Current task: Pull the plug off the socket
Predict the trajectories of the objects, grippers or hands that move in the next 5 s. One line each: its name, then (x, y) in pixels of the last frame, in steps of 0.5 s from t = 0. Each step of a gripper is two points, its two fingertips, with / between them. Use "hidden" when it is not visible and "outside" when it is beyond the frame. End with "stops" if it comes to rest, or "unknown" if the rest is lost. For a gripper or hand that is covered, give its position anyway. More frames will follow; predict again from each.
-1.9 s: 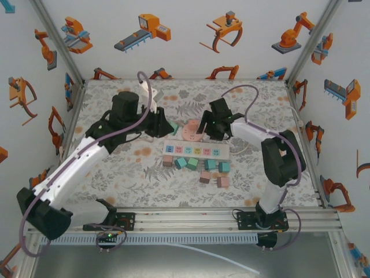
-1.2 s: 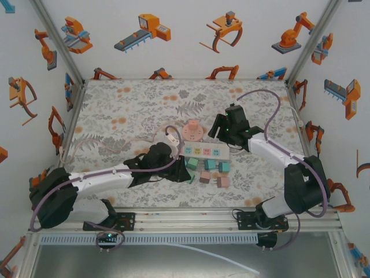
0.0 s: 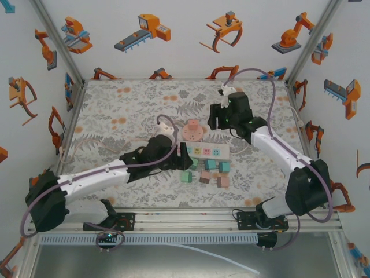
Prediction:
robot's left gripper: (179, 151)/(191, 153) (163, 123)/(175, 116) (154, 126)/(165, 117) (162, 129)/(170, 122) (181, 122)/(186, 118) (184, 125)/(191, 122) (183, 122)/(188, 119) (174, 129)/(184, 124) (180, 132)/(188, 128) (178, 130)/(186, 126) (179, 130)/(186, 125)
robot's right gripper: (209, 113)/(220, 111) (193, 114)/(199, 104) (185, 125)/(188, 117) (187, 119)/(190, 115) (196, 119)/(202, 117) (196, 119)/(202, 117) (192, 118)/(198, 116) stops

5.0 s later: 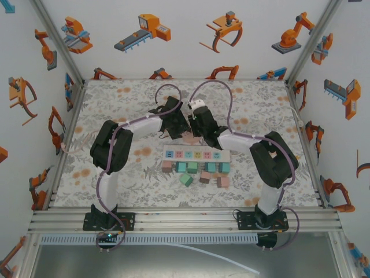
salmon pink plug cube: hidden hidden hidden hidden hidden (219, 128) (212, 182) (206, 194) (210, 191) stops
robot's left gripper: (179, 130)/(186, 125) (178, 130)/(185, 125) (177, 127)/(184, 122) (173, 125)/(181, 120) (168, 112)/(179, 108) (158, 125)/(171, 138) (156, 169)/(159, 191) (161, 181)/(161, 205) (161, 174)/(165, 197) (132, 146)/(152, 159) (98, 144)/(121, 143)
robot's right gripper: (191, 120)/(197, 118) (192, 121)/(198, 119) (191, 119)/(197, 117) (195, 111)/(201, 109) (195, 104)/(201, 103) (225, 118)/(230, 118) (210, 175)/(214, 175) (202, 181)/(207, 180) (207, 177)/(214, 175) (225, 140)/(243, 138) (256, 133)/(277, 138)

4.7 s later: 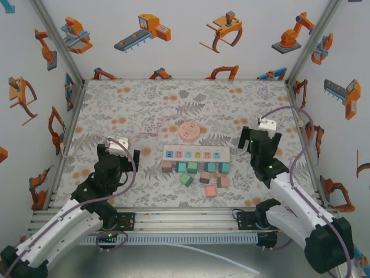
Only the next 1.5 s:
robot's left gripper: (113, 143)/(135, 148) (92, 145)/(114, 141) (93, 144)/(114, 139) (99, 133)/(118, 129)

